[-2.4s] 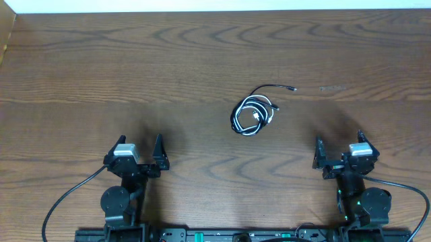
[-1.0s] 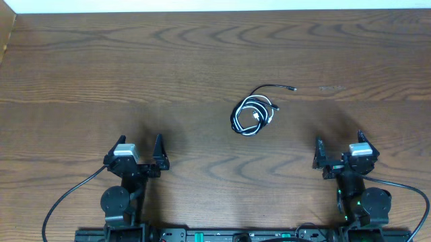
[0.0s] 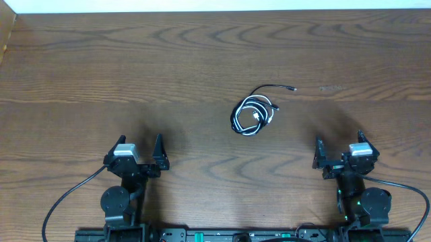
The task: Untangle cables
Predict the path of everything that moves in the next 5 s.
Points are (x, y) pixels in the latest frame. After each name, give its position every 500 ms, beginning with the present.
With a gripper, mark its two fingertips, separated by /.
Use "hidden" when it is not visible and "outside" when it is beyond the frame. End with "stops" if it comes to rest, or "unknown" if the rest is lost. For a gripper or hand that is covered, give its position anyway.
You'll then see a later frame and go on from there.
robot's right gripper: (318, 136)/(356, 132) (318, 136)/(356, 132) (318, 136)/(356, 132) (318, 136)/(356, 132) (318, 135)/(357, 131) (324, 129)/(368, 122) (333, 94)/(384, 80) (293, 71)/(325, 54) (285, 72)/(312, 61) (297, 66)/(304, 64) (288, 68)/(314, 62)

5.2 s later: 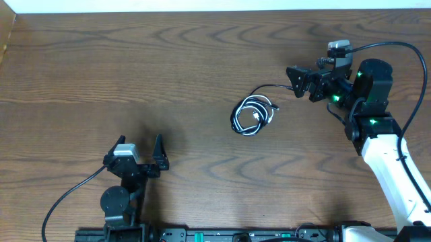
robot's left gripper: (125, 137)/(160, 136) (118, 135)/(154, 132) (124, 134)/(159, 133) (123, 133)/(158, 131) (139, 112)/(171, 107) (154, 116)/(167, 112) (144, 114)/(145, 113) (145, 118)/(146, 118) (151, 119)/(152, 118) (155, 116)/(156, 115) (156, 112)/(157, 111)
robot's right gripper: (288, 69)/(315, 62) (289, 68)/(316, 61) (289, 67)/(316, 61) (289, 67)/(316, 61) (279, 72)/(307, 65) (272, 80)/(299, 74) (245, 90)/(270, 81) (223, 102)/(244, 91) (228, 99)/(228, 99) (242, 104)/(242, 104) (240, 98)/(243, 97)

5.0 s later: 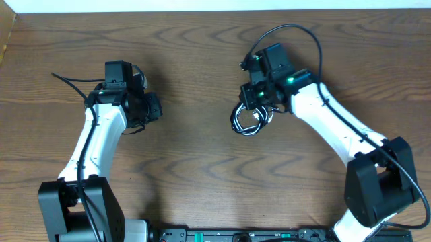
black cable: (254, 111) (254, 111) (253, 110) (238, 104) (218, 94) (214, 93) (216, 99) (214, 103) stops
white cable: (253, 114) (253, 114) (252, 114) (237, 107) (218, 98) (214, 99) (215, 103) (214, 108) stops
robot's left gripper: (156, 112)/(157, 111) (156, 110)/(157, 110) (155, 107)/(157, 107) (155, 103)/(157, 102) (161, 103)/(163, 102) (176, 102)/(179, 101) (173, 103)/(178, 101) (164, 106)/(172, 102) (174, 105)/(183, 103) (183, 107)/(194, 105) (184, 105)/(196, 104)
robot's right gripper: (240, 98)/(243, 97) (233, 111)/(246, 109) (233, 120)/(239, 119) (221, 107)/(221, 107) (207, 97)/(207, 97) (209, 91)/(209, 91) (207, 97)/(207, 97) (200, 101)/(211, 97) (238, 90)/(251, 91) (237, 93)/(249, 93) (228, 101)/(237, 100)

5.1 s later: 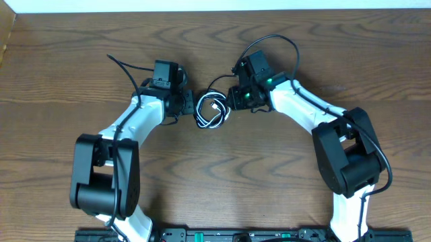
black cable: (213, 105) (214, 105) (212, 105) (209, 106) (203, 108) (195, 110) (192, 110) (187, 112) stops
white cable: (213, 110) (214, 110) (211, 110) (209, 110) (205, 113) (197, 115) (193, 115) (187, 116) stops
robot's left gripper: (183, 105)/(196, 104) (190, 108)/(199, 106) (192, 107)/(198, 107) (199, 107)/(200, 107) (199, 105)/(200, 105) (187, 106)/(197, 106) (179, 106)/(193, 105) (170, 113)/(187, 110) (163, 116)/(172, 114) (160, 116)/(169, 113) (161, 117)/(168, 115)
robot's right gripper: (227, 102)/(236, 101) (231, 99)/(235, 99) (225, 99)/(225, 99) (217, 102)/(217, 102) (208, 106)/(208, 106) (198, 106)/(204, 104) (199, 111)/(207, 108) (202, 102)/(202, 102) (201, 105)/(202, 105) (199, 104)/(199, 104) (197, 100)/(200, 99)

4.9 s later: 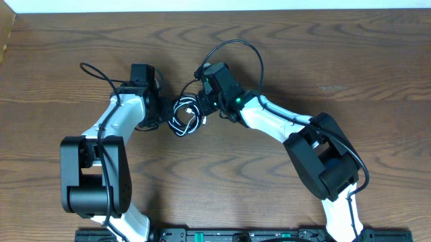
black cable: (186, 112) (187, 112) (194, 113) (195, 113) stops
white cable: (187, 116) (187, 116) (195, 116) (197, 116) (200, 116) stops
robot's left gripper: (160, 118)/(169, 115) (165, 119)/(168, 117) (175, 117)/(178, 115) (176, 117)/(186, 113) (180, 115)/(191, 111) stops
robot's right gripper: (197, 98)/(198, 97) (193, 110)/(199, 107) (198, 105)/(203, 102) (199, 100)/(209, 94) (206, 114)/(213, 110) (202, 106)/(207, 102) (214, 112)/(219, 110) (214, 112)/(218, 110) (220, 110)/(225, 108) (214, 97)/(220, 94) (205, 107)/(211, 103)

